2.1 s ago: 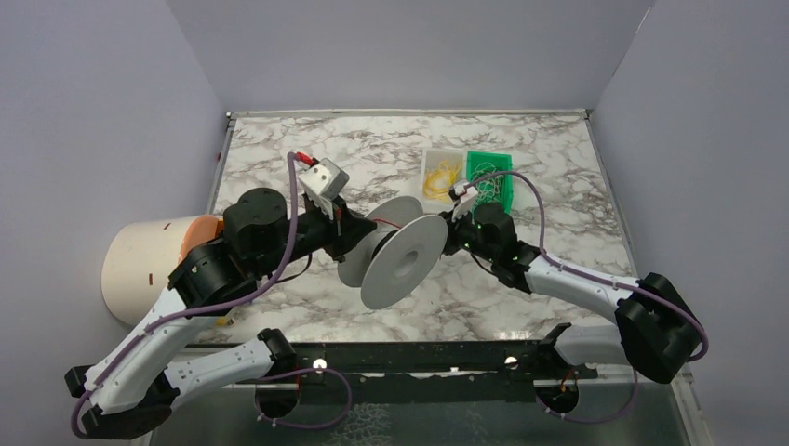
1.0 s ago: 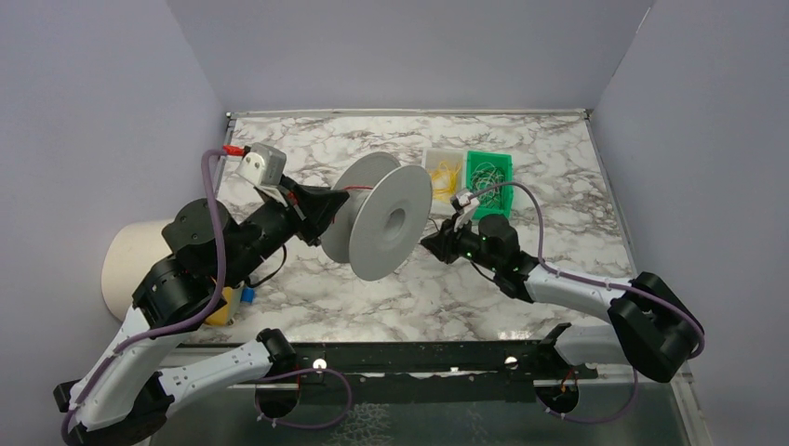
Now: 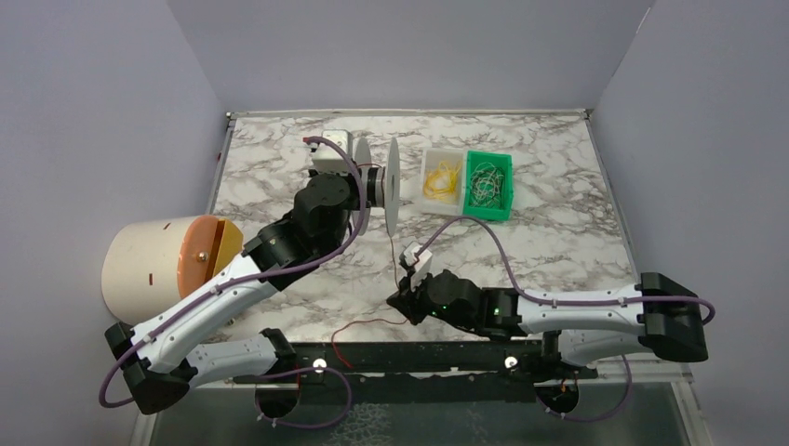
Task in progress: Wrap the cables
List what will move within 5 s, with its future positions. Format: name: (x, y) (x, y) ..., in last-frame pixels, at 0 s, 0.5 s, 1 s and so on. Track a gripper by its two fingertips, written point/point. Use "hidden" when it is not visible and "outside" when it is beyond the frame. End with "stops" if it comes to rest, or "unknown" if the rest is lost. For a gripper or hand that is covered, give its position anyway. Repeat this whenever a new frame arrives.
grey cable spool: (376, 186) (374, 214) (377, 247) (383, 259) (371, 270) (367, 276) (366, 271) (369, 264) (369, 263) (370, 262) (372, 255)
thin red cable: (382, 276) (393, 288) (405, 276) (413, 254) (401, 240) (387, 251) (382, 249) (383, 244) stops
robot's left gripper: (356, 167)/(356, 167) (361, 184)/(361, 184) (375, 208)/(375, 208) (385, 219)/(385, 219) (377, 236)/(377, 236) (373, 247)/(373, 247) (372, 231)/(372, 231) (372, 223)/(372, 223) stops
robot's right gripper: (389, 298)/(389, 298) (384, 274)/(384, 274) (408, 239)/(408, 239) (423, 210)/(423, 210) (432, 216)/(434, 214) (430, 223)/(441, 218) (418, 251)/(431, 243) (418, 276)/(430, 268) (404, 275)/(415, 268) (393, 277)/(400, 270) (393, 269)/(393, 269)

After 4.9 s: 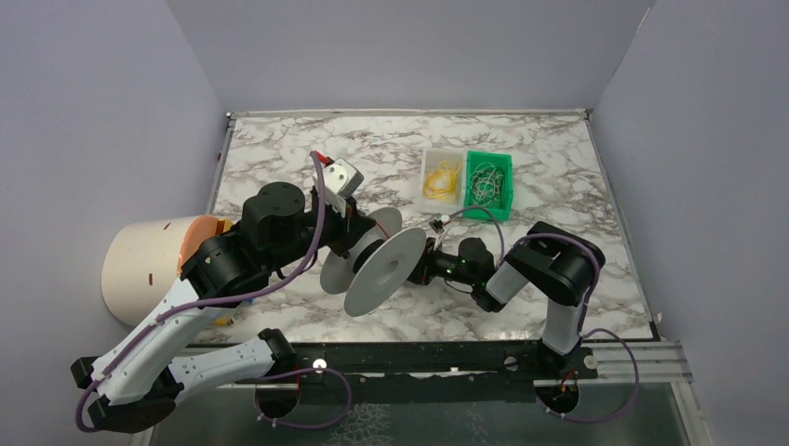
grey cable spool: (372, 261) (371, 229) (363, 208) (358, 209) (357, 229) (360, 249) (368, 259) (363, 272) (361, 272) (367, 258) (375, 235)
thin red cable: (386, 241) (393, 245) (379, 261) (372, 272) (373, 263) (377, 256) (384, 253) (384, 254) (382, 253) (380, 243) (384, 224)
robot's left gripper: (374, 219)/(374, 219) (358, 189)/(358, 189) (337, 169)/(337, 169) (340, 176)/(340, 176) (344, 197)/(344, 197) (358, 213)/(358, 213) (371, 224)/(371, 224) (370, 234)/(370, 234) (369, 236)/(369, 236) (368, 220)/(368, 220) (362, 197)/(362, 197)
robot's right gripper: (392, 270)/(393, 269) (399, 284)/(399, 284) (390, 314)/(390, 314) (380, 320)/(380, 320) (388, 280)/(388, 280) (404, 236)/(404, 236) (415, 220)/(415, 220) (429, 214)/(435, 208) (431, 232)/(431, 232) (420, 254)/(420, 254) (399, 269)/(399, 269)

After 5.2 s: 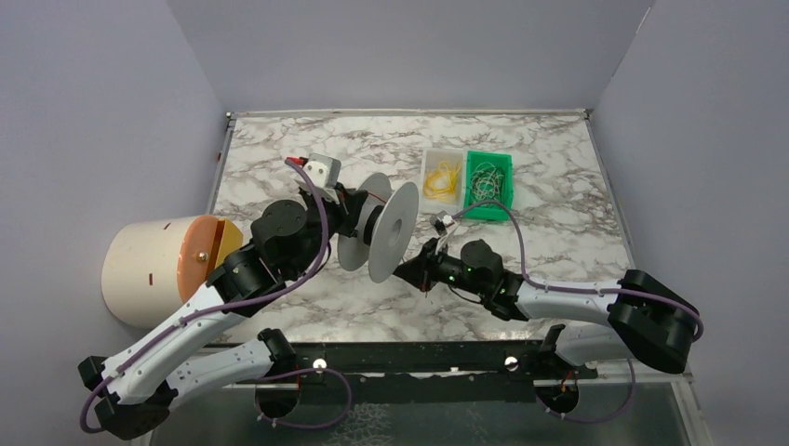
grey cable spool: (377, 227) (385, 211) (380, 198) (376, 198) (372, 208) (370, 234) (371, 266) (375, 274) (384, 271) (393, 265) (400, 261)
thin red cable: (386, 217) (387, 205) (379, 190) (373, 165) (374, 192) (375, 220) (380, 250) (390, 255) (397, 250) (404, 242) (410, 238)
robot's left gripper: (363, 189)/(363, 189) (366, 175)/(366, 175) (357, 167)/(357, 167) (353, 166)/(353, 166) (355, 175)/(355, 175) (368, 196)/(368, 196) (381, 233)/(381, 233) (390, 240)/(390, 240) (394, 233)/(394, 233) (401, 222)/(401, 222) (404, 217)/(404, 217)
robot's right gripper: (394, 271)/(394, 271) (389, 275)/(390, 275) (391, 284)/(393, 282) (402, 288)/(409, 282) (424, 262)/(438, 252) (435, 239)/(454, 228) (430, 254)/(444, 242) (427, 283)/(435, 268) (433, 279)/(437, 263) (435, 264)/(438, 249) (439, 256)/(440, 241)

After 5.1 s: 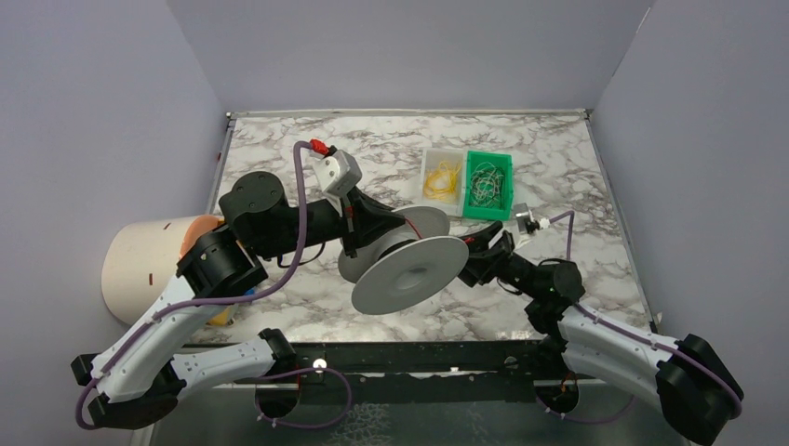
grey cable spool: (402, 260) (401, 253) (401, 244) (399, 230) (390, 219) (379, 212) (378, 219) (379, 232) (381, 241) (386, 240) (391, 230)
thin red cable: (412, 237) (409, 231) (406, 224) (398, 223) (390, 228) (382, 222) (379, 222) (383, 230) stops
robot's left gripper: (405, 217)/(405, 217) (406, 218)/(406, 218) (392, 200)/(392, 200) (381, 187)/(381, 187) (367, 186)/(367, 186) (350, 178)/(350, 178) (355, 188)/(355, 188) (355, 208)/(355, 208) (361, 220)/(361, 220) (368, 224)/(368, 224) (383, 242)/(383, 242)
robot's right gripper: (440, 254)/(441, 241) (445, 245)/(445, 245) (434, 254)/(434, 254) (416, 274)/(416, 274) (399, 282)/(399, 281) (386, 289)/(386, 289) (374, 274)/(374, 274) (378, 264)/(378, 264) (383, 256)/(383, 256) (383, 250)/(383, 250) (401, 244)/(401, 244)

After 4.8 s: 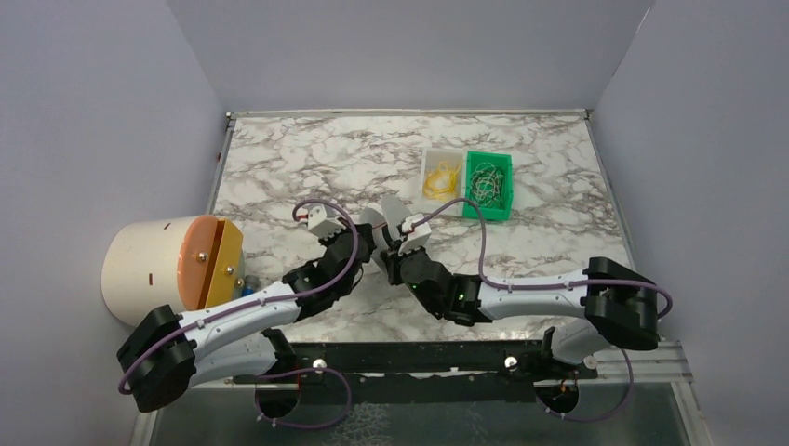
grey cable spool: (388, 235) (394, 224) (398, 223) (403, 223) (400, 227) (396, 229) stops
robot's left gripper: (371, 227)/(371, 227) (394, 251)/(394, 251) (397, 255)/(397, 255) (398, 259)/(398, 259) (399, 262)/(400, 261) (396, 283)/(405, 278) (387, 291)/(399, 285) (366, 266)/(391, 261) (353, 217)/(389, 218) (306, 201)/(340, 193) (301, 210)/(336, 207)
robot's right gripper: (387, 247)/(387, 247) (406, 240)/(406, 240) (405, 246)/(405, 246) (413, 253)/(413, 253) (411, 255)/(413, 255) (404, 263)/(411, 262) (409, 266)/(420, 264) (414, 262)/(442, 254) (437, 226)/(471, 221) (473, 208)/(505, 213) (478, 217)/(509, 221)

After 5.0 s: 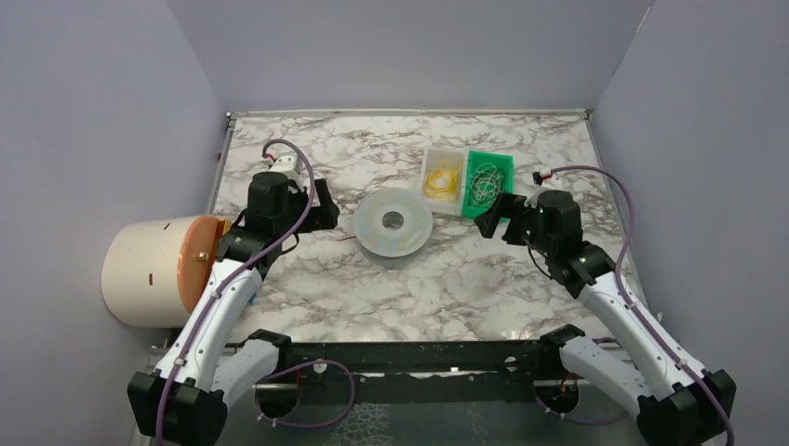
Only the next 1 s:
robot's left gripper: (301, 211)/(336, 208) (311, 187)/(345, 193) (322, 192)/(353, 201)

